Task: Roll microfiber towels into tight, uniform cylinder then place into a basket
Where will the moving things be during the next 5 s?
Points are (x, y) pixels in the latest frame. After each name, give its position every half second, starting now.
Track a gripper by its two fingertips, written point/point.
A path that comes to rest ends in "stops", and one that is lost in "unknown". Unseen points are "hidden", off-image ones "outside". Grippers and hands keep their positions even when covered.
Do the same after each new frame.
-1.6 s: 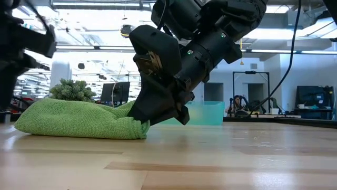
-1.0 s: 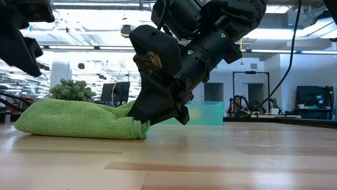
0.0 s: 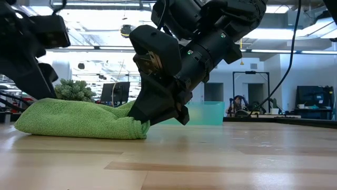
green microfiber towel: (82, 120) (82, 121) (85, 121) (92, 121) (126, 107) (158, 92) (171, 83) (174, 86) (175, 98) (178, 108) (179, 112)
robot's left gripper: (59, 104)/(49, 94) (62, 131)/(54, 127) (60, 134)/(56, 133) (63, 127)/(62, 126) (104, 94)/(103, 94) (135, 89)/(135, 89) (155, 80)/(155, 80) (161, 82)/(161, 82) (166, 95)/(166, 95) (161, 109)/(162, 109) (161, 109)/(162, 109)
robot's right gripper: (131, 144)/(133, 145) (132, 144)/(133, 145) (133, 145)/(135, 146) (138, 143)/(139, 144) (169, 117)/(169, 117) (183, 95)/(183, 96) (189, 80)/(189, 80) (189, 84)/(190, 84) (193, 98)/(193, 98) (194, 103)/(195, 103) (195, 109)/(196, 109)

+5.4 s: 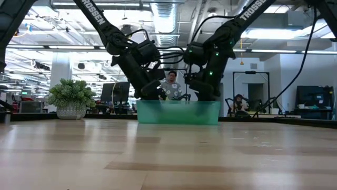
robot's left gripper: (159, 110)/(161, 110) (162, 103)/(165, 104) (159, 81)/(162, 80) (144, 60)/(144, 56) (114, 57)/(111, 50) (89, 51)/(86, 47) (77, 29)/(77, 29) (81, 31)/(81, 31) (82, 38)/(82, 38) stops
robot's right gripper: (197, 114)/(198, 114) (196, 114)/(198, 113) (198, 101)/(202, 101) (208, 76)/(208, 78) (233, 55)/(228, 62) (250, 27)/(242, 37) (270, 24)/(260, 36) (272, 41)/(261, 51) (268, 50)/(259, 59) stops

